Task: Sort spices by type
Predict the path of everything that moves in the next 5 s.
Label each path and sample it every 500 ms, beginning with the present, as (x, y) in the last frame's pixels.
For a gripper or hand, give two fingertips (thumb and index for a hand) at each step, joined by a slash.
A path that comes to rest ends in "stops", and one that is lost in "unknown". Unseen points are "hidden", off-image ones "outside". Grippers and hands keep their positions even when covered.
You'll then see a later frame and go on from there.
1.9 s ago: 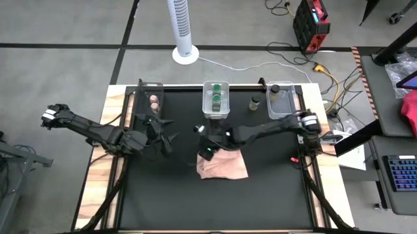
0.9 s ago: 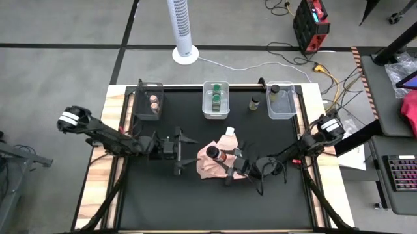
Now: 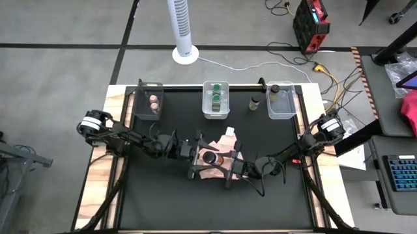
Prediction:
black-capped red spice bottle: (212, 158) (212, 155) (208, 153) (209, 152) (209, 150) (220, 141) (247, 119) (261, 110) (273, 105) (282, 101) (279, 103)
left gripper: (219, 150)/(215, 167) (217, 150)/(214, 161) (214, 148)/(212, 158) (214, 146)/(212, 157) (214, 144)/(212, 157) (209, 142)/(209, 157) (197, 142)/(199, 158) (192, 141)/(194, 157) (188, 140)/(191, 156) stops
right gripper: (211, 164)/(215, 153) (212, 162)/(217, 146) (213, 163)/(219, 145) (211, 160)/(216, 144) (208, 156)/(212, 143) (217, 143)/(222, 136) (243, 117)/(251, 118) (257, 109)/(266, 110) (268, 105)/(278, 105) (276, 102)/(287, 102) (273, 103)/(285, 103)

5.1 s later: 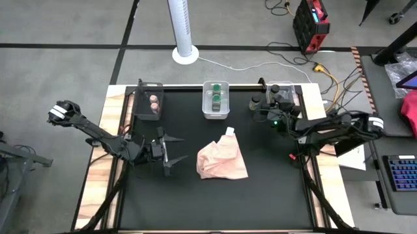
left gripper: (185, 139)/(188, 155) (185, 139)/(188, 155) (185, 139)/(188, 155) (185, 138)/(188, 154) (182, 132)/(187, 147) (179, 124)/(185, 137) stops
right gripper: (273, 103)/(284, 103) (272, 105)/(283, 103) (271, 105)/(284, 103) (269, 102)/(286, 100) (263, 85)/(281, 84) (255, 65)/(271, 66) (250, 73)/(266, 70) (248, 90)/(265, 88) (249, 96)/(266, 94) (248, 99)/(265, 99) (246, 102)/(263, 102)

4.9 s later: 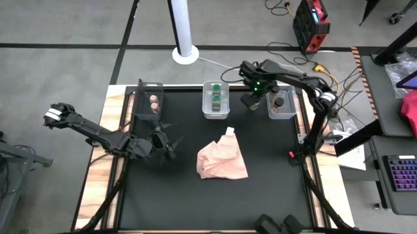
black-capped green spice bottle: (254, 103) (254, 103) (255, 101) (255, 98) (260, 90) (271, 84) (279, 82) (282, 82) (285, 81) stops
right gripper: (246, 102)/(263, 102) (246, 101)/(262, 103) (248, 99)/(261, 101) (250, 97)/(261, 98) (256, 89)/(266, 90) (267, 82)/(277, 84) (275, 80)/(285, 82) (277, 80)/(287, 81) (281, 79)/(290, 80) stops

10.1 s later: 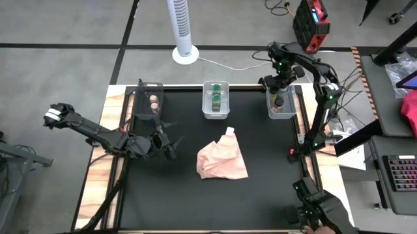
left gripper: (177, 122)/(184, 136) (177, 122)/(184, 136) (177, 122)/(185, 136) (178, 122)/(185, 136) (178, 122)/(185, 136) (178, 124)/(185, 137) (179, 125)/(185, 138) (180, 126)/(186, 139) (180, 125)/(187, 138) (170, 121)/(176, 134) (159, 116)/(165, 129)
right gripper: (276, 86)/(286, 88) (274, 86)/(287, 88) (272, 84)/(288, 86) (272, 72)/(288, 73) (263, 60)/(280, 59) (241, 70)/(257, 70) (219, 80)/(234, 82) (220, 84)/(236, 87) (218, 105)/(235, 105) (230, 112)/(242, 110) (241, 119)/(248, 115)
human hand: (304, 226)/(321, 225) (302, 227)/(320, 225) (300, 226)/(319, 225) (295, 223)/(318, 224) (281, 218)/(304, 224) outside outside outside outside outside outside

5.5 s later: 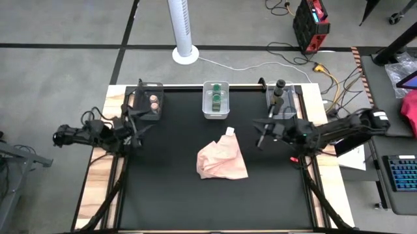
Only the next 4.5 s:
left gripper: (149, 112)/(154, 125) (152, 115)/(158, 128) (155, 116)/(160, 129) (158, 119)/(162, 131) stops
right gripper: (252, 126)/(255, 120) (265, 124)/(268, 118) (289, 125)/(291, 118) (269, 132)/(270, 129) (266, 131)/(267, 128) (266, 135)/(266, 132) (264, 142)/(264, 140) (265, 140)/(265, 138) (264, 138)/(264, 135) (263, 136)/(264, 134)

